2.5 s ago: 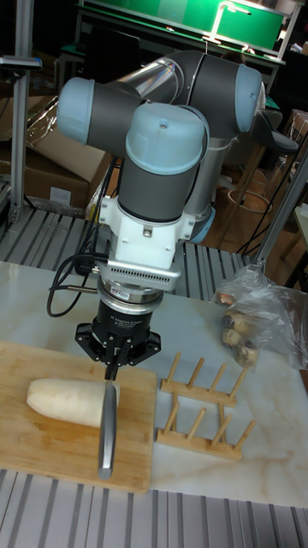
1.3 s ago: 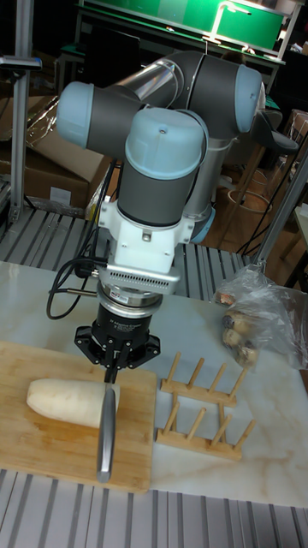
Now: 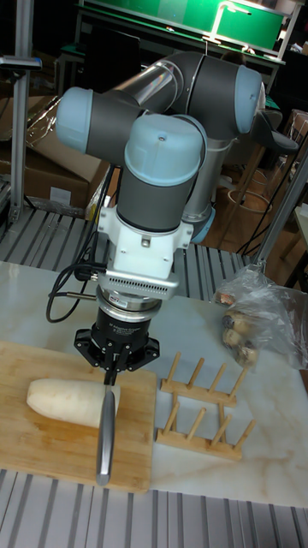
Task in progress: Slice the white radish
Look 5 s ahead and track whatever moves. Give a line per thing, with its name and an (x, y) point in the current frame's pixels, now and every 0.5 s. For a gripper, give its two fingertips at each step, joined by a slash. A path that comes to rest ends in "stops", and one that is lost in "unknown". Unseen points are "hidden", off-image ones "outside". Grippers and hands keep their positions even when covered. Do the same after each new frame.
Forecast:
steel knife: (107, 421) (107, 422) (107, 423) (107, 424) (107, 425) (107, 427) (107, 428) (106, 429) (106, 430) stops
black two-finger gripper: (107, 384)/(112, 385) (107, 385)/(111, 386) (106, 385)/(111, 386) (106, 386)/(111, 387) (106, 387)/(111, 388) (106, 389)/(111, 390) (106, 390)/(111, 391) (106, 391)/(111, 392) (106, 392)/(111, 393) stops

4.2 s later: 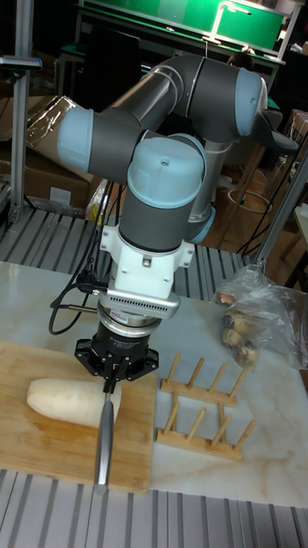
steel knife: (106, 430) (106, 431) (106, 432) (106, 432) (105, 433) (105, 435) (105, 436) (105, 438) (105, 437) stops
white radish: (73, 402) (73, 402) (73, 402) (73, 402) (73, 402) (73, 404) (73, 407) (73, 410) (73, 409) stops
round white radish slice: (112, 404) (112, 404) (112, 405) (113, 405) (113, 405) (113, 407) (113, 410) (113, 413) (113, 412) (113, 411) (114, 409)
black two-finger gripper: (106, 392)/(111, 393) (106, 393)/(110, 394) (105, 394)/(110, 395) (105, 394)/(110, 395) (105, 395)/(110, 396) (105, 397)/(110, 398) (105, 400)/(110, 401) (104, 403)/(110, 404) (104, 401)/(110, 402) (104, 399)/(110, 400) (104, 398)/(111, 399)

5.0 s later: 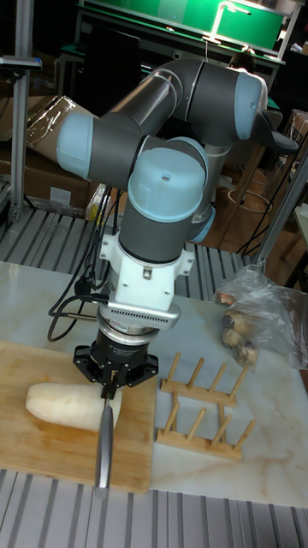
steel knife: (105, 435) (101, 450) (99, 460) (99, 460) (99, 460) (100, 460) (101, 460) (101, 458) (101, 456) (101, 454) (101, 451)
white radish: (73, 407) (72, 414) (71, 419) (71, 419) (71, 419) (71, 419) (70, 419) (71, 418) (71, 416) (72, 414) (72, 411)
round white radish slice: (114, 409) (112, 418) (111, 423) (111, 423) (111, 423) (111, 423) (112, 422) (112, 421) (112, 419) (113, 417) (113, 415)
black two-finger gripper: (104, 398)/(111, 399) (103, 396)/(115, 398) (103, 397)/(116, 399) (102, 402)/(114, 403) (101, 406)/(111, 407) (102, 405)/(111, 407) (104, 405)/(110, 406) (104, 403)/(110, 404) (105, 400)/(110, 401) (105, 398)/(110, 399) (105, 397)/(111, 398)

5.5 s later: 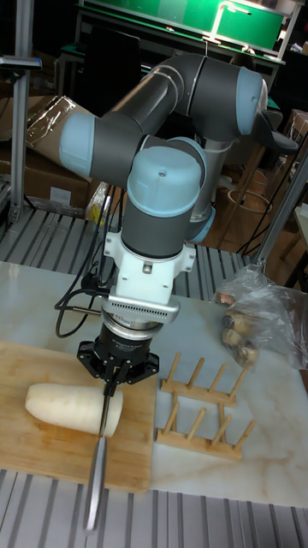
steel knife: (102, 447) (103, 444) (106, 442) (110, 442) (114, 441) (116, 439) (116, 435) (116, 431) (116, 431) (115, 435) (114, 442)
white radish: (73, 409) (74, 408) (77, 407) (80, 407) (84, 407) (85, 406) (85, 404) (85, 404) (85, 406) (85, 411) (84, 420)
round white radish slice: (114, 413) (115, 411) (118, 410) (121, 409) (124, 409) (125, 408) (126, 407) (126, 408) (126, 409) (126, 415) (126, 424)
black two-finger gripper: (106, 395)/(111, 396) (108, 392)/(113, 393) (110, 389)/(115, 390) (113, 385)/(118, 386) (116, 381)/(121, 382) (118, 378)/(122, 379) (118, 376)/(123, 377) (117, 376)/(122, 377) (117, 377)/(121, 378) (116, 381)/(121, 382) (116, 386)/(121, 387)

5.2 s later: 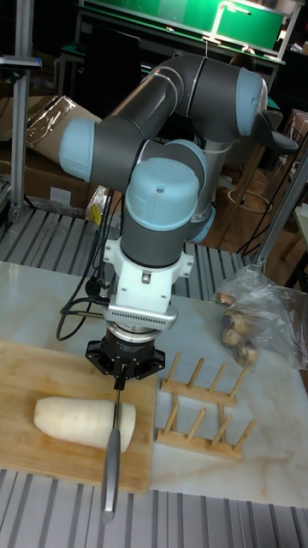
steel knife: (114, 444) (113, 448) (113, 453) (112, 457) (112, 457) (112, 457) (112, 457) (113, 457) (114, 456) (114, 455) (114, 452)
black two-finger gripper: (116, 389)/(121, 390) (115, 390)/(121, 391) (114, 391)/(121, 392) (113, 392)/(121, 393) (111, 399)/(121, 400) (109, 406)/(121, 408) (110, 411)/(121, 413) (112, 414)/(120, 416) (115, 418)/(120, 418) stops

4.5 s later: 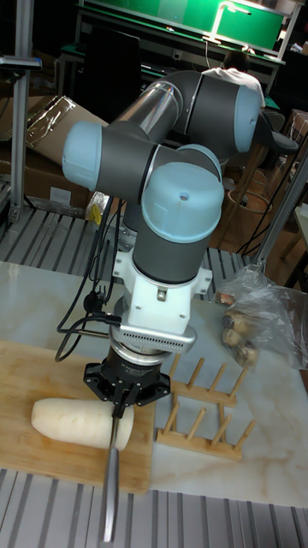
steel knife: (114, 455) (114, 452) (115, 449) (117, 443) (129, 434) (148, 421) (167, 410) (182, 407) (197, 405) (200, 409) (194, 417)
white radish: (82, 423) (81, 422) (79, 422) (75, 421) stops
round white radish slice: (125, 426) (125, 425) (131, 427) (146, 431) (149, 432) stops
black two-finger gripper: (115, 417)/(120, 418) (115, 415)/(120, 416) (116, 411)/(121, 412) (118, 404)/(124, 405) (130, 393)/(135, 394) (147, 377)/(153, 378) (165, 364)/(170, 365) (180, 364)/(185, 365) (195, 364)/(200, 365) (198, 369)/(203, 371) (193, 378)/(198, 380)

